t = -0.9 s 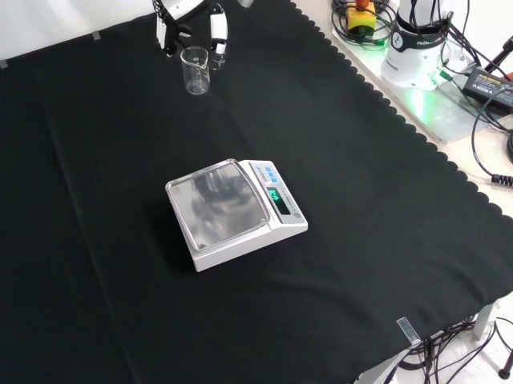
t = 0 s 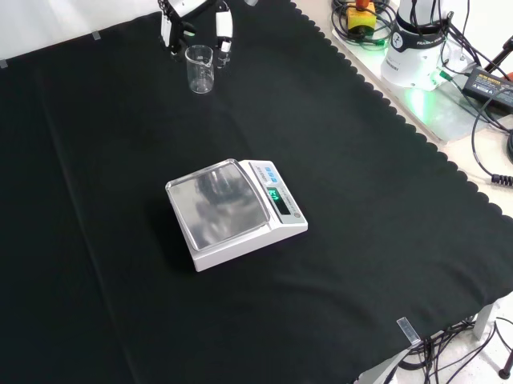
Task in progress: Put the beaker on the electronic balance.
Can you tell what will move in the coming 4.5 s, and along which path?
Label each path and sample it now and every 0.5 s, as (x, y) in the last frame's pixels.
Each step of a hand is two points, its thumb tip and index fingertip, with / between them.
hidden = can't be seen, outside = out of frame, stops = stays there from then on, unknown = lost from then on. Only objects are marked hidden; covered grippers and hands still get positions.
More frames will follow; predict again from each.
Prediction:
clear glass beaker: (200, 70) (201, 91) (202, 112) (204, 135) (208, 160) (213, 177) (215, 187) (215, 190) stops
white robot hand: (221, 62)/(178, 57) (222, 83)/(178, 79) (224, 104)/(177, 102) (225, 125)/(178, 126) (231, 148)/(182, 154) (233, 166)/(188, 173) (235, 177)/(192, 184) (234, 181)/(192, 187) (235, 181)/(189, 187) (239, 177)/(181, 185)

